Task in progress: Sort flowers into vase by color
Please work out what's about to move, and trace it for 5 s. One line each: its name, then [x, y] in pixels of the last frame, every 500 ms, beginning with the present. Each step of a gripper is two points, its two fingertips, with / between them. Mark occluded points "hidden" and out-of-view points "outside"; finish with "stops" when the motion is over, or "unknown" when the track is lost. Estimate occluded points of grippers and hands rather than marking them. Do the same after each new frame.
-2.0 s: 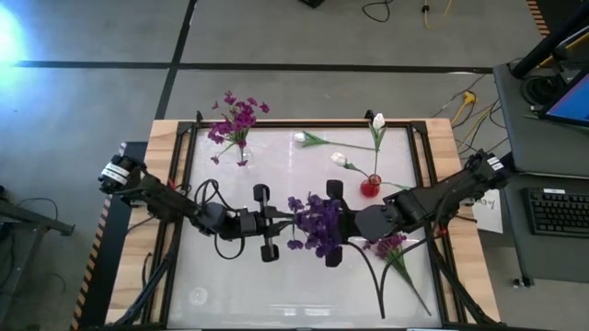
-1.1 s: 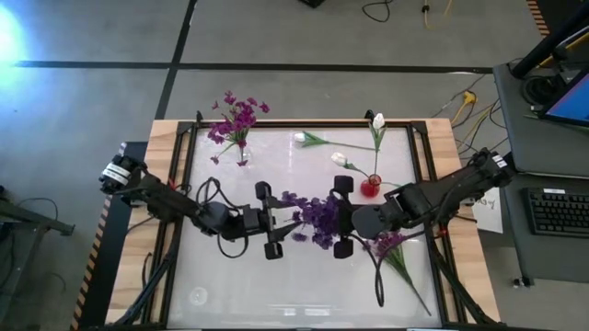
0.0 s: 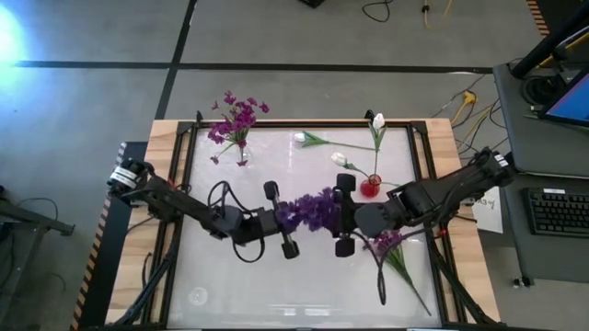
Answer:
dark purple flower bunch: [308, 212] [279, 177] [204, 99] [199, 90] [200, 91] [205, 97] [214, 100] [222, 103] [227, 106] [230, 109] [230, 114]
robot's left gripper: [316, 207]/[316, 208] [290, 174]/[290, 174] [218, 101]/[218, 101] [197, 88]/[197, 88] [211, 102]/[211, 102] [215, 106]/[215, 106] [221, 108]/[221, 108] [227, 111]/[227, 111] [231, 114]/[231, 114] [234, 116]/[235, 116] [231, 121]/[238, 125]
robot's right gripper: [314, 219]/[315, 205] [325, 214]/[326, 197] stops

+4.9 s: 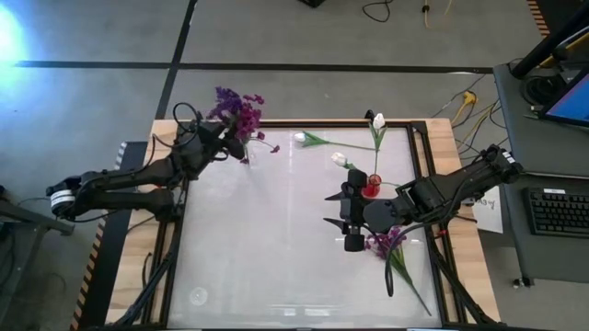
robot's left gripper: [232, 119]/[237, 122] [228, 127]/[238, 133] [217, 140]/[230, 147] [209, 134]/[221, 143] [215, 100]/[230, 110] [228, 113]/[242, 122] [233, 113]/[246, 124] [248, 177]/[254, 194] [261, 249]/[262, 270] [284, 262]/[284, 283] [295, 239]/[297, 259]
robot's right gripper: [325, 217]/[326, 200] [325, 217]/[326, 200] [325, 217]/[326, 200] [325, 217]/[326, 200] [325, 217]/[326, 200] [325, 217]/[326, 200] [326, 217]/[327, 200] [343, 243]/[343, 227] [372, 275]/[375, 261] [397, 279]/[405, 267] [398, 272]/[409, 261]

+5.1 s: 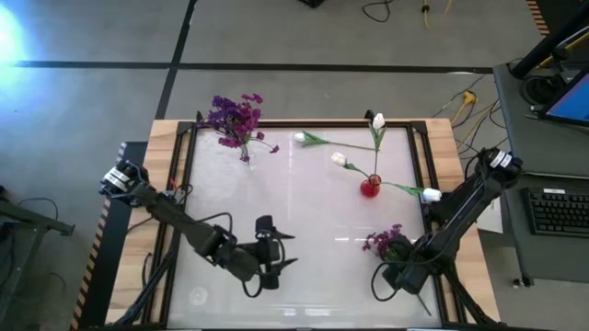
magenta flower bunch: [392, 253] [395, 251] [389, 252] [371, 259] [320, 228] [305, 182] [291, 174] [270, 151] [270, 148] stops
robot's left gripper: [295, 238]/[297, 257] [296, 235]/[298, 254] [296, 232]/[300, 251] [275, 200]/[280, 221] [234, 155]/[243, 175] [218, 150]/[229, 166] [222, 161]/[233, 174] [237, 166]/[246, 179] [236, 154]/[245, 165] [232, 145]/[242, 155] [237, 140]/[247, 151]
robot's right gripper: [396, 275]/[408, 263] [398, 272]/[409, 262] [401, 265]/[403, 263] [381, 274]/[381, 274] [317, 235]/[317, 234] [292, 184]/[293, 183] [278, 172]/[278, 172] [263, 152]/[263, 151] [263, 148]/[264, 148] [263, 143]/[263, 143] [263, 142]/[263, 142]

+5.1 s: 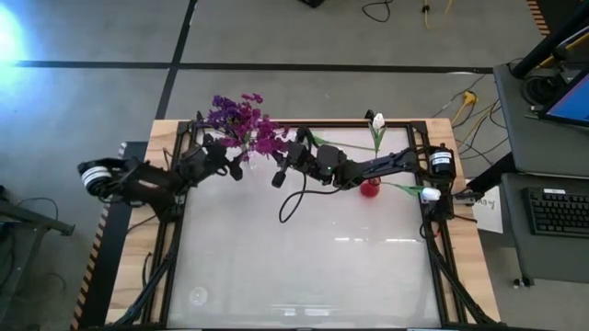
dark purple flower bunch: [226, 120] [226, 120] [227, 121] [230, 123] [237, 126] [240, 128] [239, 130] [238, 131] [237, 133] stops
magenta flower bunch: [269, 143] [269, 143] [268, 127] [269, 123] [269, 122] [267, 125] [266, 128] [266, 131] [267, 133] stops
magenta flower bunch: [243, 127] [243, 127] [243, 128] [244, 131] [248, 136] [250, 138] [250, 139] stops
clear glass vase: [245, 157] [245, 157] [247, 157] [251, 160] [258, 166] [262, 169] stops
robot's left gripper: [239, 140]/[248, 150] [244, 135]/[253, 145] [248, 139]/[253, 144] [251, 143]/[256, 148] [258, 150]/[262, 155] [262, 149]/[266, 155] stops
robot's right gripper: [263, 143]/[263, 142] [262, 143]/[263, 142] [260, 132]/[260, 131] [261, 125]/[261, 124] [261, 125]/[261, 124] [260, 130]/[260, 129] [259, 133]/[260, 133] [260, 136]/[260, 135] [259, 139]/[260, 135] stops

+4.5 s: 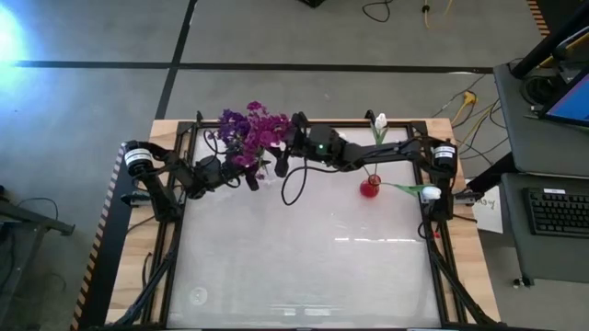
dark purple flower bunch: [237, 134] [238, 137] [238, 141] [237, 138] [234, 137] [233, 135] [233, 132] [230, 129] stops
magenta flower bunch: [268, 134] [266, 136] [265, 138] [264, 138] [262, 139] [261, 138] [259, 136] stops
clear glass vase: [264, 171] [265, 171] [267, 172] [267, 171] [266, 169] [262, 166] [257, 160] stops
robot's left gripper: [264, 151]/[268, 157] [263, 151]/[267, 157] [266, 152]/[270, 158] [267, 151]/[271, 157] [267, 150]/[271, 156] [257, 146]/[262, 152] [251, 143]/[257, 148] [250, 142]/[256, 147] [248, 143]/[257, 151] [241, 148]/[251, 156] [247, 153]/[255, 164]
robot's right gripper: [260, 142]/[264, 133] [261, 140]/[263, 137] [261, 141]/[262, 140] [262, 143]/[262, 143] [263, 144]/[263, 143] [263, 146]/[267, 135] [263, 148]/[268, 135] [264, 147]/[270, 132] [266, 147]/[272, 131] [270, 146]/[276, 129] [282, 128]/[290, 111]

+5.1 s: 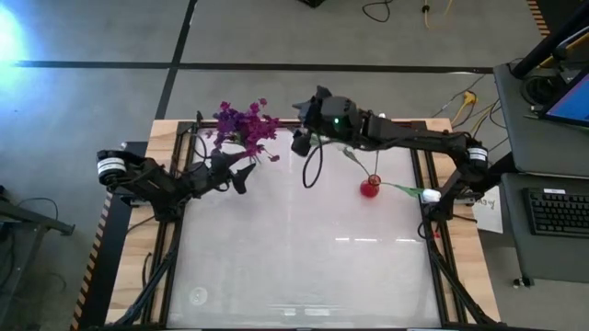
white tulip: [379, 138] [379, 138] [379, 138] [379, 138] [379, 138] [379, 138] [379, 138] [375, 140] [370, 143] stops
robot's left gripper: [247, 154]/[255, 164] [250, 160]/[258, 170] [252, 163]/[259, 174] [251, 164]/[258, 175] [251, 164]/[258, 175] [251, 164]/[258, 175] [251, 164]/[258, 175] [253, 170]/[259, 180] stops
robot's right gripper: [284, 124]/[292, 106] [302, 115]/[310, 99] [328, 101]/[337, 87] [357, 102]/[367, 93] [364, 115]/[374, 109] [367, 131]/[377, 126] [353, 133]/[361, 127] [340, 134]/[347, 127] [331, 143]/[335, 135] [329, 142]/[332, 135] [329, 144]/[329, 144]

